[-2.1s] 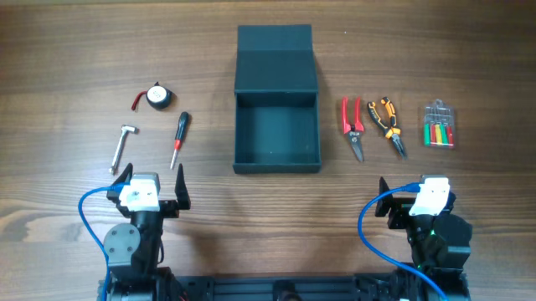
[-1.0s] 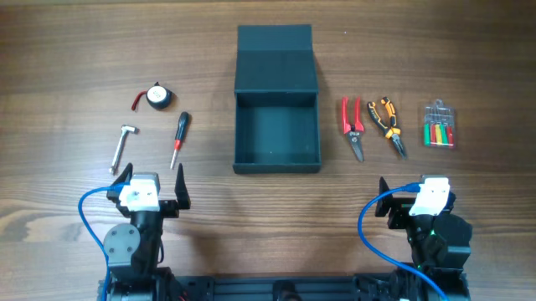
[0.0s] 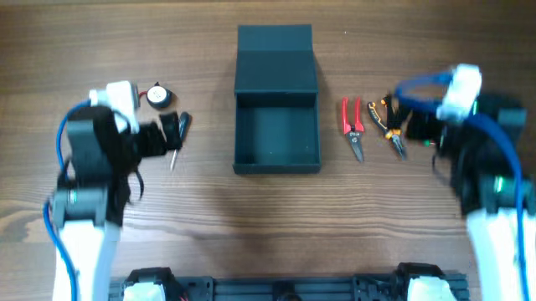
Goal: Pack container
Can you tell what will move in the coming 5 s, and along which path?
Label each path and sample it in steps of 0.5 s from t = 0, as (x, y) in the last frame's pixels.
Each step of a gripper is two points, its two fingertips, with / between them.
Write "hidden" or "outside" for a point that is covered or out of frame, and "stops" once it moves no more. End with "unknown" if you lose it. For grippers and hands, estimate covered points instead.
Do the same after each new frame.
pack of colourful mini screwdrivers: (439, 125) (439, 125) (439, 125) (439, 125) (437, 126) (425, 114) (381, 89) (291, 113) (268, 128) (259, 131) (259, 134)
robot's left gripper: (129, 119)/(175, 114) (133, 107)/(176, 101) stops
robot's right gripper: (389, 90)/(431, 95) (435, 74)/(474, 87) (429, 118)/(467, 121) (423, 124)/(457, 130) (424, 122)/(449, 128) (423, 114)/(447, 123) (352, 87)/(379, 95) (273, 118)/(300, 121) (252, 126)/(278, 130) (245, 128)/(271, 130) (243, 129)/(272, 129)

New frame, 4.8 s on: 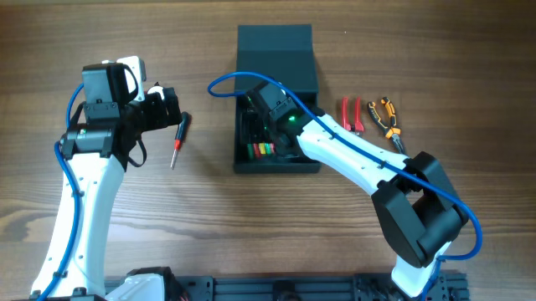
orange and black pliers: (389, 127) (389, 127) (389, 127) (389, 127) (389, 127) (389, 127) (393, 132) (365, 88) (275, 84) (260, 118) (253, 127)
robot's right gripper: (242, 129)/(273, 129) (263, 95)/(293, 89) (394, 84)/(429, 82) (380, 127)/(408, 121) (376, 137)/(401, 131) (379, 130)/(398, 125) (386, 133)/(400, 132) (357, 91)/(373, 91) (263, 91)/(280, 90) (254, 117)/(269, 117) (247, 126)/(260, 128)

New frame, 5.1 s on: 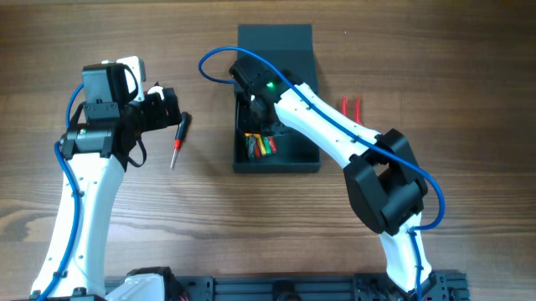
orange and black pliers: (252, 128) (246, 139) stops
red-handled snips: (353, 129) (353, 129) (353, 129) (353, 129) (354, 129) (355, 129) (356, 130) (361, 134) (365, 125) (353, 103) (307, 103)
robot's right gripper: (245, 128)/(258, 129) (235, 141)/(253, 142) (261, 116)/(280, 117) (347, 90)/(374, 92) (336, 127)/(371, 127) (340, 116)/(373, 117) (349, 122)/(375, 126) (353, 127)/(372, 130) (357, 132)/(373, 135) (358, 95)/(375, 97) (294, 99)/(312, 96)

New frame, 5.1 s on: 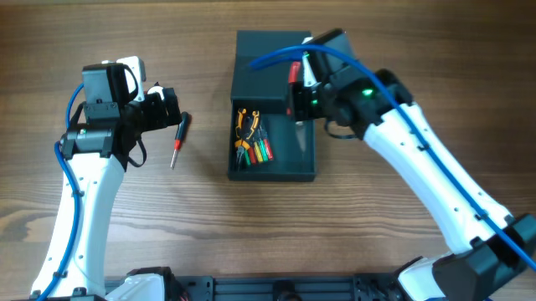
red-handled snips: (299, 106) (287, 123) (275, 139) (275, 149) (279, 154) stops
dark box with hinged lid: (272, 107) (273, 108) (274, 108) (275, 113) (277, 117) stops
robot's left gripper: (132, 107)/(175, 101) (132, 107)/(175, 101) (132, 107)/(175, 101) (132, 107)/(175, 101) (132, 107)/(175, 101) (132, 106)/(175, 99) (142, 104)/(181, 94) (140, 98)/(177, 92) (143, 99)/(179, 95) (149, 99)/(175, 98) (155, 101)/(169, 101)
robot's right gripper: (286, 101)/(305, 99) (272, 128)/(289, 126) (265, 133)/(282, 133) (267, 140)/(284, 140) (258, 143)/(281, 142) (346, 49)/(382, 57) (423, 50)/(463, 72) (421, 56)/(461, 77) (419, 65)/(460, 86) stops

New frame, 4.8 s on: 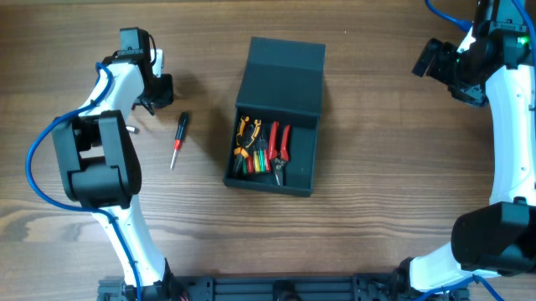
round tape measure: (158, 97) hidden hidden hidden hidden (300, 140) stops
robot's left gripper: (155, 98)/(168, 98) (147, 88)/(164, 88) (260, 92)/(272, 107) (286, 130)/(290, 145) (293, 118)/(303, 155) (240, 88)/(270, 121) (148, 119)/(181, 117) (120, 133)/(155, 128) (104, 135)/(127, 133) (118, 147)/(136, 148) (128, 145)/(131, 146)

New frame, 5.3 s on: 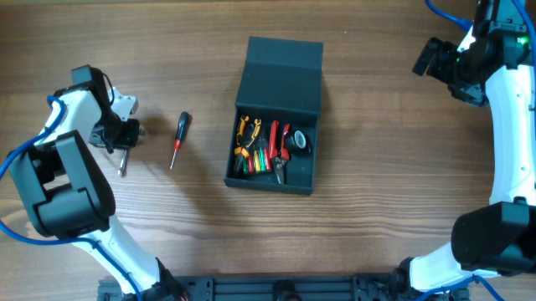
silver L-shaped socket wrench: (127, 151) (194, 121) (261, 150) (277, 169) stops
red and black screwdriver: (179, 140) (179, 140) (179, 140) (179, 140) (180, 140) (181, 140) (182, 140) (209, 146) (241, 152) (264, 160) (270, 166)
robot's left gripper: (130, 146)/(130, 147) (180, 87)/(180, 87) (277, 136)/(277, 139) (289, 152)/(289, 153) (179, 107)/(194, 108) (176, 121)/(195, 121) (184, 127)/(188, 127) (182, 122)/(183, 122) (273, 127)/(274, 130) (283, 154)/(284, 168) (253, 84)/(282, 112)
robot's right gripper: (419, 66)/(459, 88) (420, 64)/(460, 85) (420, 61)/(460, 82) (420, 59)/(461, 80) (421, 57)/(461, 79) (421, 54)/(461, 76) (421, 55)/(461, 76) (421, 54)/(461, 76) (421, 54)/(461, 76) (422, 54)/(461, 76) (420, 62)/(428, 66)

